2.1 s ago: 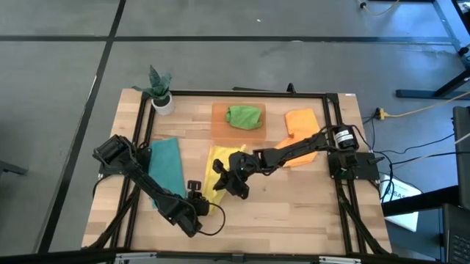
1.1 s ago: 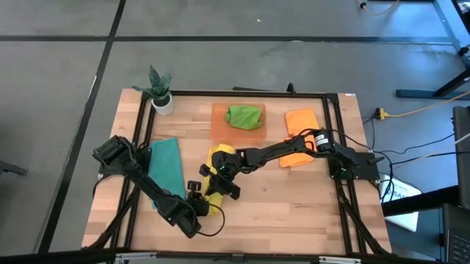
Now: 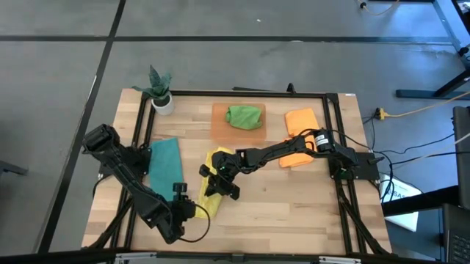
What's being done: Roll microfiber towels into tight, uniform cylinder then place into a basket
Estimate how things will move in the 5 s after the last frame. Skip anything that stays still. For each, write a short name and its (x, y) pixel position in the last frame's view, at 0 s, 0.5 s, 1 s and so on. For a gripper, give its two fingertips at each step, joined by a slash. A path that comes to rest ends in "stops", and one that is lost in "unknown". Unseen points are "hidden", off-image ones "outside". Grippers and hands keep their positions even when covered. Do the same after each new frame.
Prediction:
yellow microfiber towel: (215, 181) (215, 182) (215, 182) (215, 182) (215, 182) (215, 182) (215, 182) (217, 182) (221, 181) (226, 177) (233, 179)
robot's left gripper: (193, 204)/(192, 209) (193, 204)/(192, 209) (193, 202)/(193, 207) (199, 207)/(198, 211) (198, 209)/(197, 213) (199, 210)/(197, 214) (199, 210)/(197, 214) (197, 211)/(194, 216) (197, 212)/(195, 217) (197, 214)/(195, 218) (202, 214)/(200, 219)
robot's right gripper: (206, 196)/(205, 195) (208, 203)/(203, 199) (216, 211)/(209, 207) (219, 218)/(213, 214) (220, 216)/(214, 212) (218, 215)/(213, 211) (217, 212)/(216, 212) (216, 213)/(216, 213) (214, 209)/(214, 209) (219, 203)/(219, 202) (225, 194)/(225, 194)

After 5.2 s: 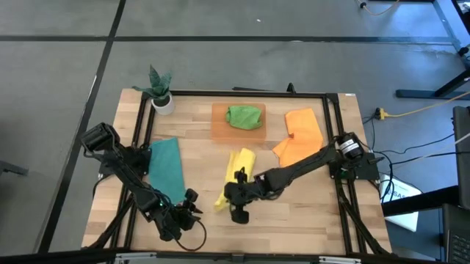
yellow microfiber towel: (236, 180) (241, 183) (247, 183) (254, 177) (260, 170) (264, 166) (264, 165) (265, 164) (266, 170) stops
robot's left gripper: (202, 213)/(200, 218) (207, 206)/(205, 211) (211, 201)/(209, 206) stops
robot's right gripper: (226, 202)/(226, 201) (238, 212)/(238, 211) (251, 204)/(251, 204) (261, 200)/(261, 200) (270, 188)/(270, 188) (273, 183)/(273, 183) (272, 184)/(274, 183) (274, 180)/(278, 178) (276, 178)/(279, 175) (272, 208)/(272, 203) (274, 212)/(273, 206)

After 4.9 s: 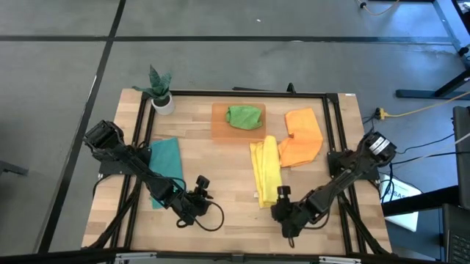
yellow microfiber towel: (266, 172) (266, 172) (266, 172) (266, 173) (265, 170) (264, 166) (263, 163) (263, 162) (262, 162) (262, 166) (262, 171)
robot's right gripper: (273, 214)/(273, 208) (276, 206)/(276, 201) (276, 206)/(276, 201) (276, 203)/(276, 203) (274, 196)/(274, 196) (273, 179)/(273, 179) (270, 175)/(270, 175) (269, 176)/(270, 172) (264, 174)/(265, 165) (265, 175)/(266, 166) (262, 209)/(260, 199)

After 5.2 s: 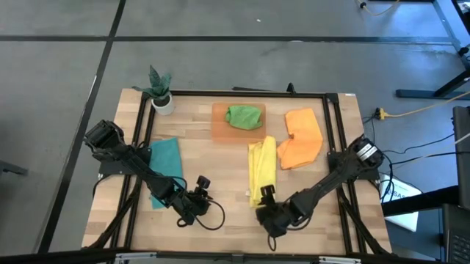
yellow microfiber towel: (262, 172) (262, 172) (262, 172) (263, 170) (264, 166) (264, 163) (263, 161) (263, 159) stops
robot's right gripper: (261, 214)/(258, 204) (261, 210)/(260, 201) (262, 203)/(262, 199) (263, 201)/(263, 201) (266, 189)/(266, 189) (264, 180)/(264, 179) (266, 173)/(266, 172) (264, 171)/(264, 168) (261, 168)/(262, 161) (259, 167)/(260, 160) (262, 173)/(263, 166)

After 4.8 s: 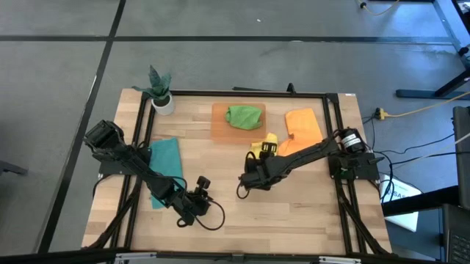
yellow microfiber towel: (263, 156) (263, 157) (262, 158) (260, 162) (257, 169) (253, 175) (251, 171) (249, 166) stops
robot's left gripper: (213, 200)/(211, 204) (213, 200)/(211, 204) (213, 200)/(211, 204) (213, 200)/(211, 204) (213, 200)/(211, 204) (213, 200)/(211, 204) (212, 202)/(210, 206) (217, 196)/(215, 200) (232, 167)/(231, 171) (237, 158)/(236, 163) (236, 160)/(235, 165)
robot's right gripper: (262, 164)/(263, 157) (267, 189)/(267, 181) (268, 187)/(267, 180) (267, 182)/(267, 175) (268, 181)/(268, 180) (260, 200)/(260, 200) (257, 193)/(257, 193) (253, 186)/(253, 186) stops

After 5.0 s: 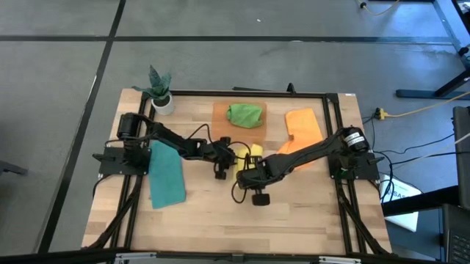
yellow microfiber towel: (248, 165) (248, 164) (248, 164) (248, 164) (247, 165) (247, 166) (247, 167) (247, 167) (245, 167) (241, 166) (238, 164)
robot's left gripper: (236, 160)/(235, 165) (235, 161)/(235, 165) (235, 161)/(234, 165) (235, 161)/(234, 165) (229, 156)/(228, 161) (237, 159)/(236, 164) (243, 165)/(241, 169) (243, 176)/(241, 180) (244, 178)/(242, 182) (243, 180)/(241, 184) (237, 177)/(235, 182)
robot's right gripper: (251, 184)/(251, 183) (254, 174)/(254, 173) (251, 178)/(251, 178) (252, 170)/(252, 169) (252, 167)/(252, 167) (253, 176)/(253, 176) (253, 177)/(253, 176) (251, 174)/(251, 174) (247, 169)/(247, 169) (246, 170)/(245, 167) (246, 167)/(245, 161)

